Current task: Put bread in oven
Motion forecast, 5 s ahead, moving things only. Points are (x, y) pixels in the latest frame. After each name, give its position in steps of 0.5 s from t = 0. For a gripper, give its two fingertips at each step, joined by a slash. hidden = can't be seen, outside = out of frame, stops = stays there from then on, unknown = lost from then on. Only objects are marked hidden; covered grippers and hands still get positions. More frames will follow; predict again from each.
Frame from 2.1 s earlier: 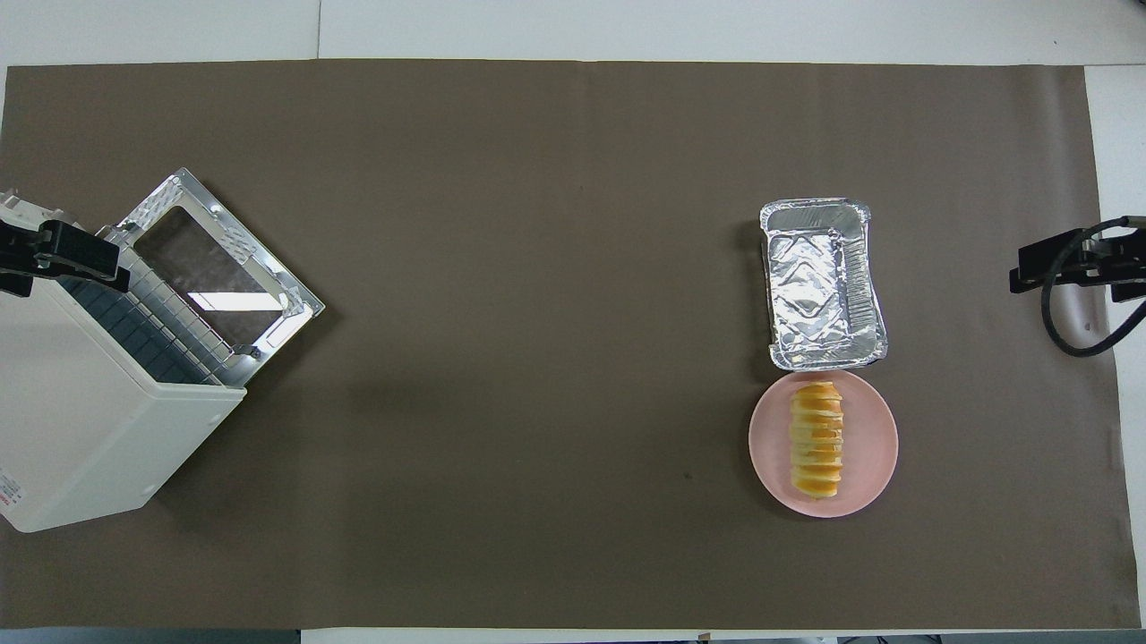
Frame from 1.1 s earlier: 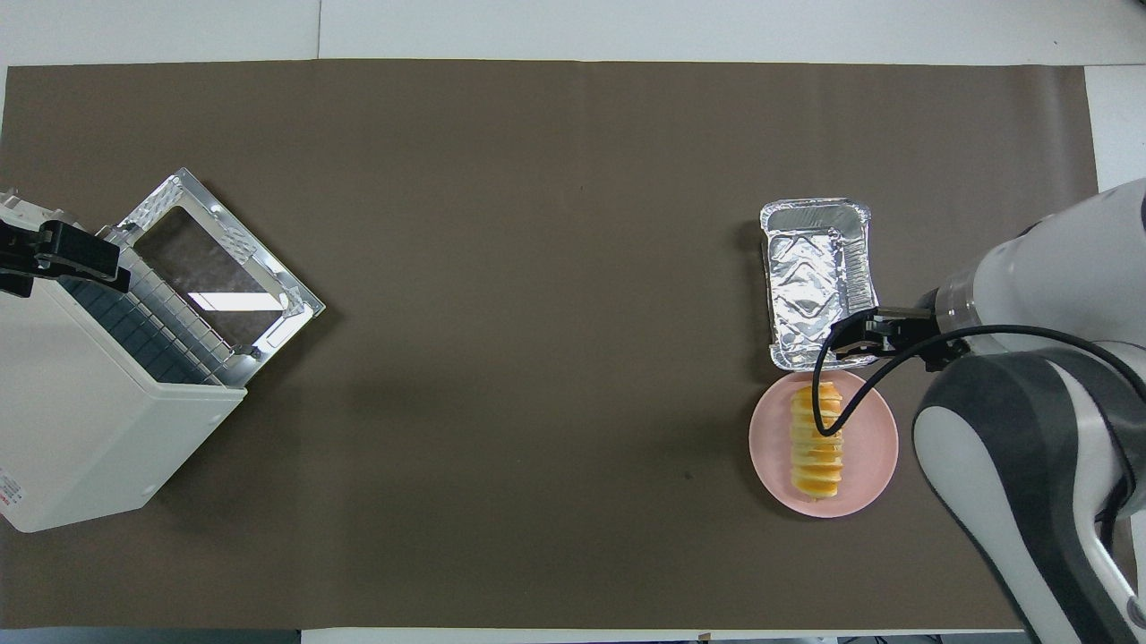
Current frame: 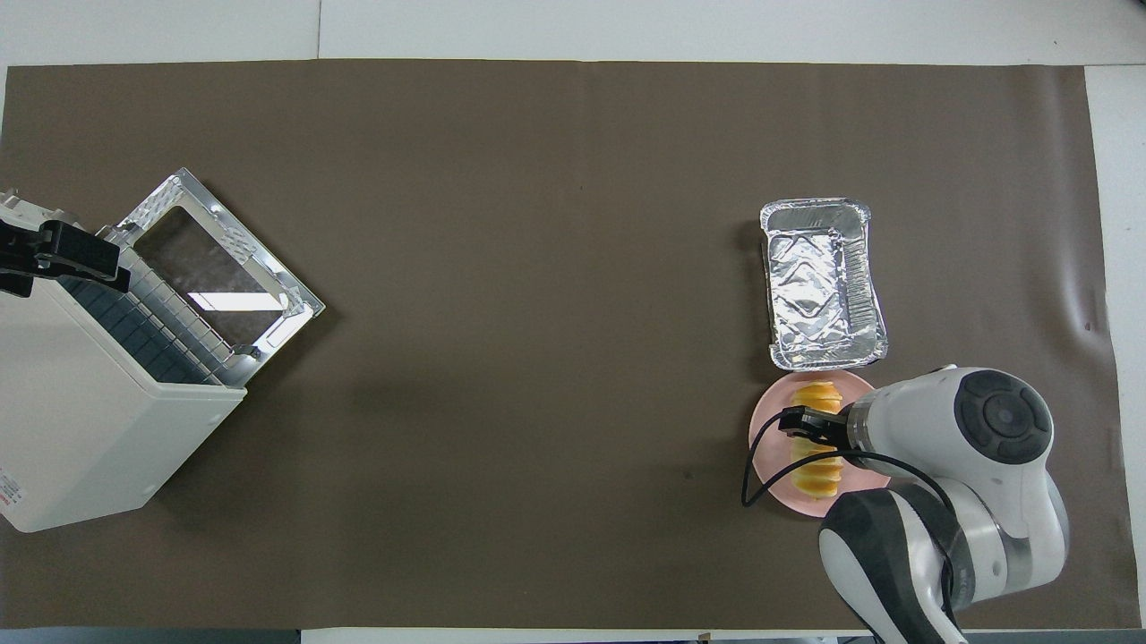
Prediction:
yellow ridged bread: (817, 440) (817, 440) (824, 433) (850, 341) (817, 309) (800, 297) (813, 284) (807, 289) (797, 296) stops
robot's right gripper: (855, 450)/(791, 430) (830, 451)/(800, 441) (826, 442)/(817, 439) (858, 352)/(851, 350) (801, 303)/(795, 302) (797, 306)/(791, 305) (826, 283)/(819, 282) (810, 298)/(804, 297) (837, 290)/(789, 284) (907, 279)/(844, 270) (881, 303)/(847, 299)

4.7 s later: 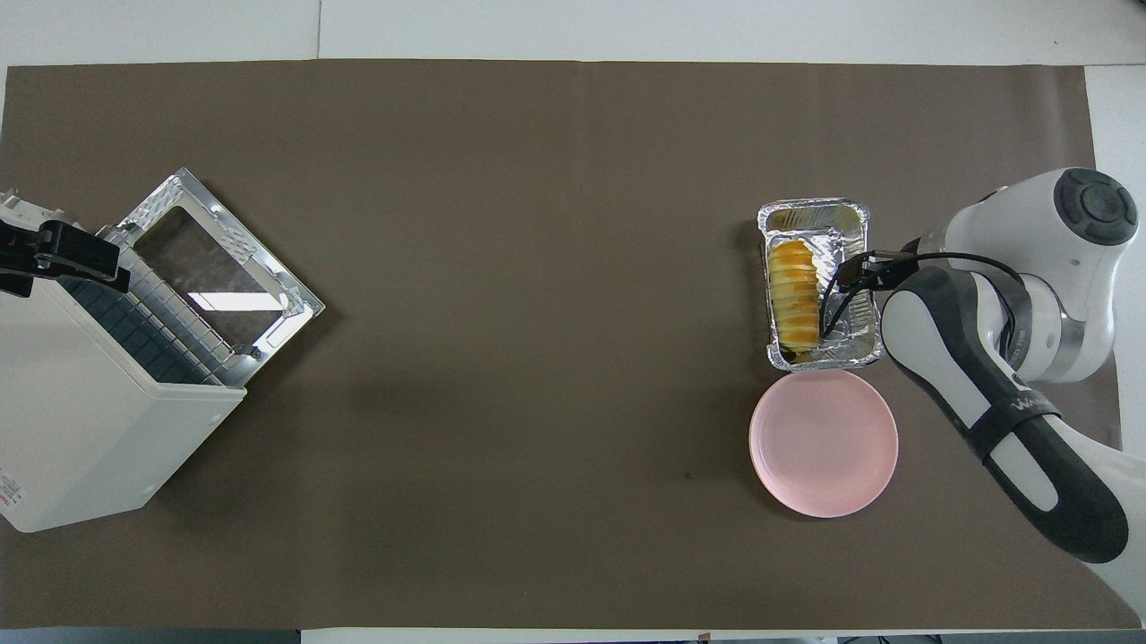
yellow ridged bread: (793, 297) (795, 295) (772, 272) (628, 266) (519, 283) stops
aluminium foil tray: (818, 284) (820, 282) (795, 256) (651, 254) (535, 270) (525, 270) (523, 274) (529, 277) stops
robot's left gripper: (116, 280)/(23, 285) (116, 280)/(23, 285) (116, 280)/(23, 285) (116, 280)/(23, 285) (116, 280)/(23, 285) (116, 280)/(23, 285) (116, 280)/(23, 285) (116, 280)/(23, 285) (130, 280)/(38, 283) (141, 264)/(48, 267) (419, 240)/(333, 244)
robot's right gripper: (897, 295)/(841, 287) (867, 302)/(857, 301) (839, 276)/(838, 276) (703, 276)/(702, 276) (589, 285)/(587, 285) (572, 286)/(571, 286) (573, 289)/(571, 289) (577, 296)/(575, 296) (603, 302)/(567, 304) (688, 253)/(623, 256) (895, 248)/(809, 252)

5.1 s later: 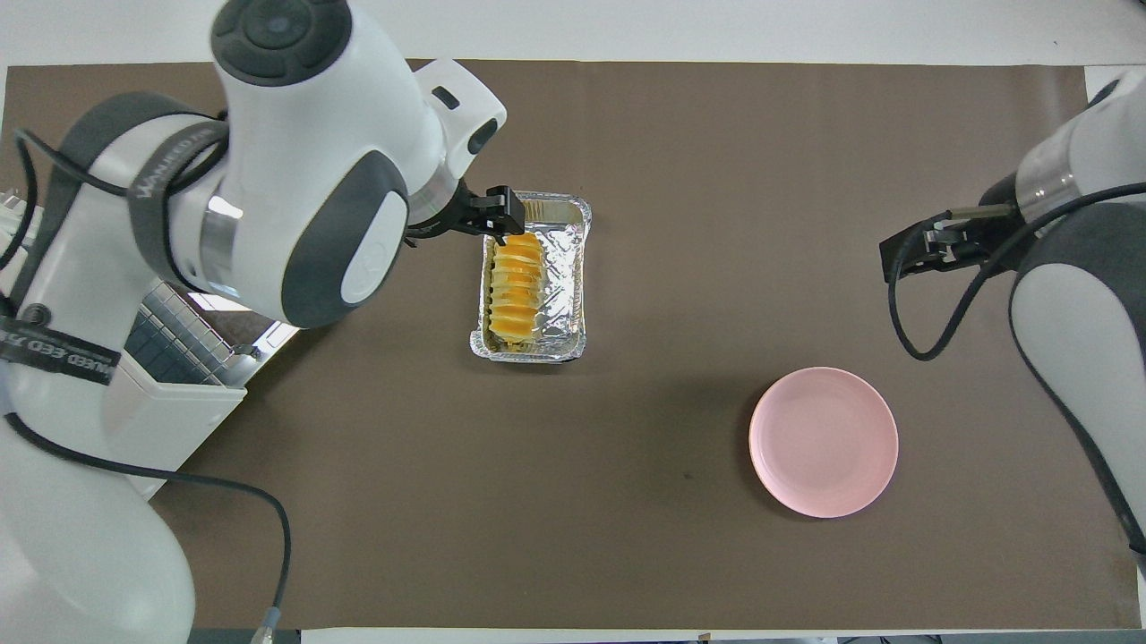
yellow ridged bread: (516, 286) (516, 286) (516, 286) (516, 286) (516, 287) (495, 285) (425, 275) (310, 260) (221, 254) (178, 263) (151, 273)
aluminium foil tray: (532, 277) (532, 277) (532, 277) (532, 277) (532, 278) (512, 276) (440, 265) (322, 245) (228, 240) (178, 249) (149, 259)
robot's left gripper: (489, 231)/(407, 234) (584, 264)/(514, 263) (605, 279)/(544, 278) (602, 291)/(554, 290) (590, 295)/(568, 295) (574, 297)/(572, 297) (497, 265)/(496, 265) (380, 230)/(379, 231) (285, 215)/(284, 216) (239, 221)/(238, 222) (214, 234)/(213, 235)
robot's right gripper: (969, 265)/(880, 270) (1027, 298)/(935, 297) (1055, 288)/(962, 285) stops

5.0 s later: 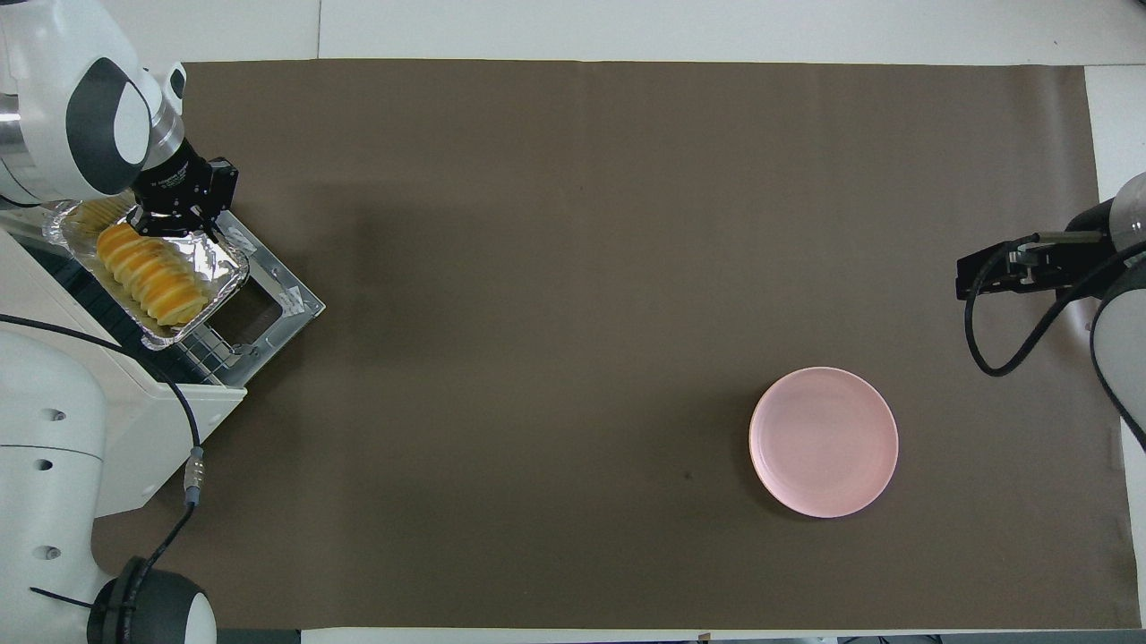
yellow ridged bread: (150, 274) (132, 284) (111, 292) (120, 302) (120, 312) (112, 319) stops
aluminium foil tray: (149, 259) (132, 268) (109, 276) (120, 285) (118, 292) (109, 299) stops
robot's left gripper: (214, 234)/(213, 235) (203, 244)/(202, 244) (175, 249)/(174, 250) (185, 262)/(184, 262) (181, 268)/(180, 269) (169, 286)/(168, 287) (163, 292)/(162, 292) (168, 298)/(166, 298) (189, 276)/(142, 301) (191, 246)/(118, 280) (146, 240)/(52, 259)

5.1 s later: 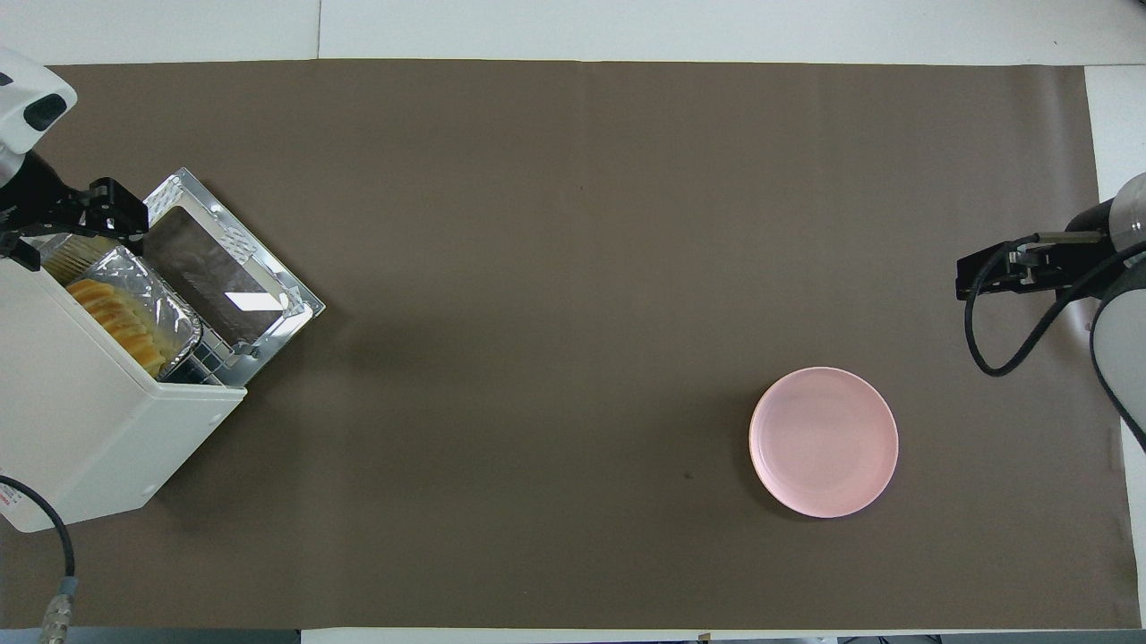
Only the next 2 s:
robot's left gripper: (133, 244)/(37, 260) (75, 288)/outside (93, 331)/outside (56, 339)/outside (62, 316)/outside

